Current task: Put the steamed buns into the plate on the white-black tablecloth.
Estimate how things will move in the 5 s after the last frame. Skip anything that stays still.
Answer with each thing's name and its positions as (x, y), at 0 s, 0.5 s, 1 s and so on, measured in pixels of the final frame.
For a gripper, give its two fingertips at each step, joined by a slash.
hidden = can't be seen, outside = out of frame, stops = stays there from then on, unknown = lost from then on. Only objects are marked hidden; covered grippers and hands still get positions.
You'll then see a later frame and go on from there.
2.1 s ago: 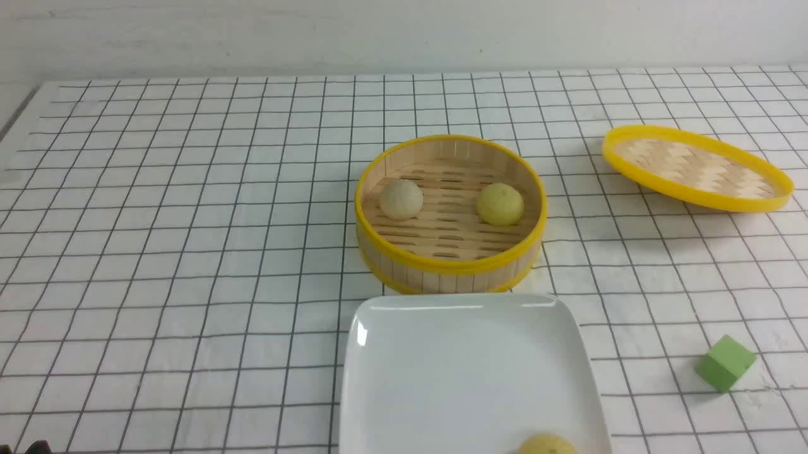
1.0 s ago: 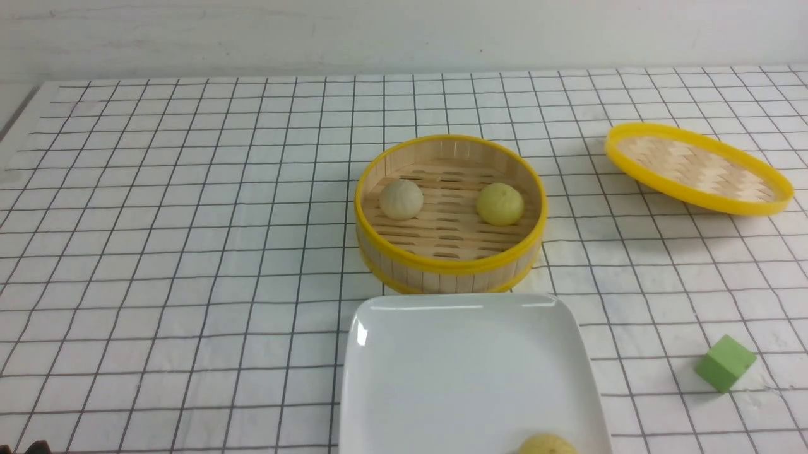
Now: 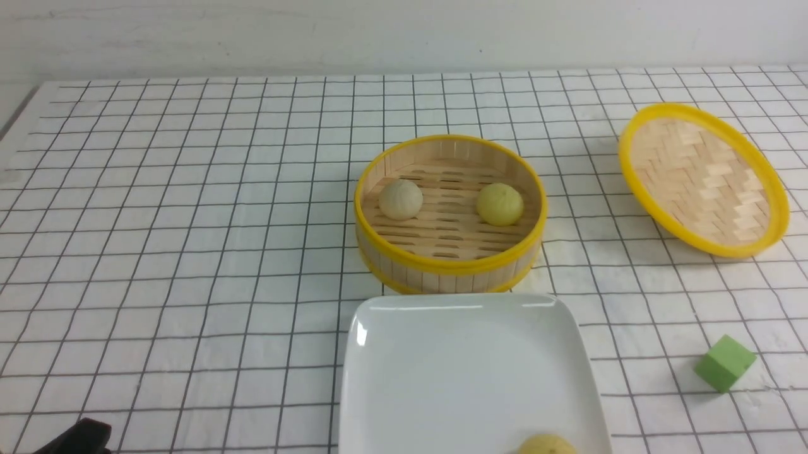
yellow steamed bun: (500, 204) (500, 204) (501, 205) (506, 206) (512, 207) (530, 314) (538, 375) (537, 390) stops
yellow-rimmed bamboo steamer lid: (703, 180) (704, 176) (703, 172) (697, 170) stops
robot's left gripper: outside/(91, 433) (32, 371)/(32, 370) (92, 360)/(92, 360) (99, 349)/(102, 348) (99, 350)/(106, 348) (97, 364)/(107, 361) (96, 365)/(107, 362) (99, 357)/(113, 352) (211, 293)/(211, 292) (384, 186)/(399, 184) (395, 184)/(423, 184)
robot's right gripper: outside outside (624, 290)/(641, 292) (493, 192)/(527, 189) (498, 201)/(502, 200) (555, 227)/(558, 226) (508, 382)/(544, 361) (722, 340)/(722, 340) outside outside outside

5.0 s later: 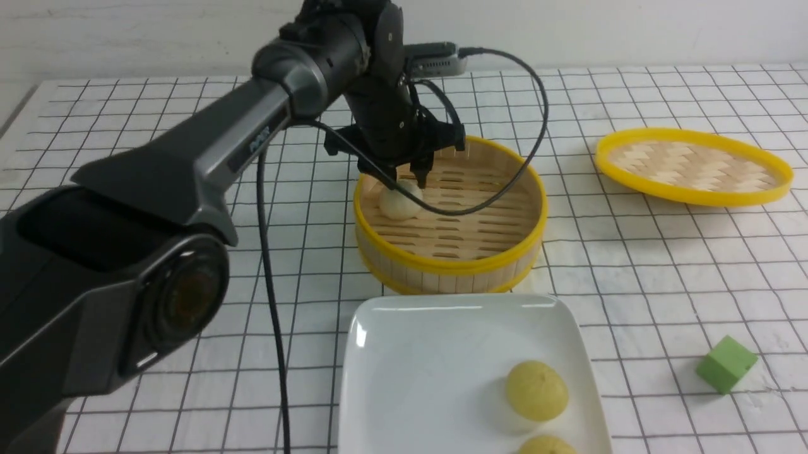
white steamed bun: (400, 199) (399, 172) (414, 155) (443, 376) (452, 386) stops
robot's left gripper: (396, 181)/(424, 180) (405, 179)/(407, 179) (404, 198)/(407, 198) (434, 354)/(458, 357) (427, 315)/(460, 321) (437, 326)/(437, 326) (435, 321)/(436, 321) (426, 316)/(428, 317) (393, 251)/(395, 252) (209, 250)/(214, 251) (266, 314)/(268, 315)

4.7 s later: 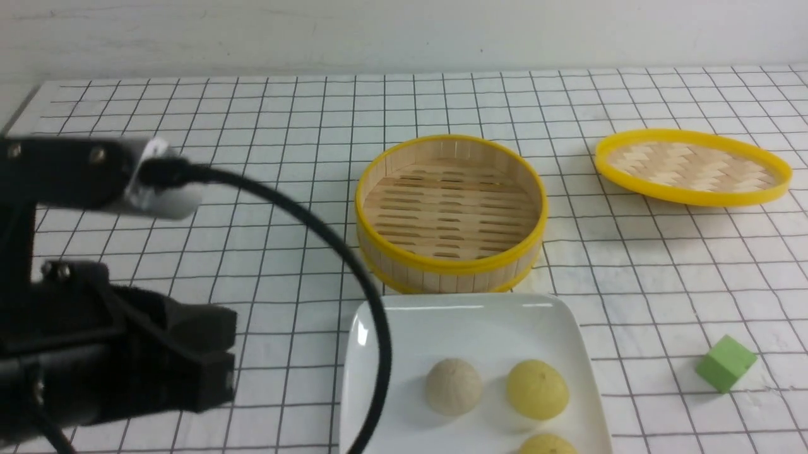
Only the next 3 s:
robot's left gripper: (222, 322)/(224, 322) (265, 329)/(268, 330) (181, 370)/(185, 372) outside outside stops

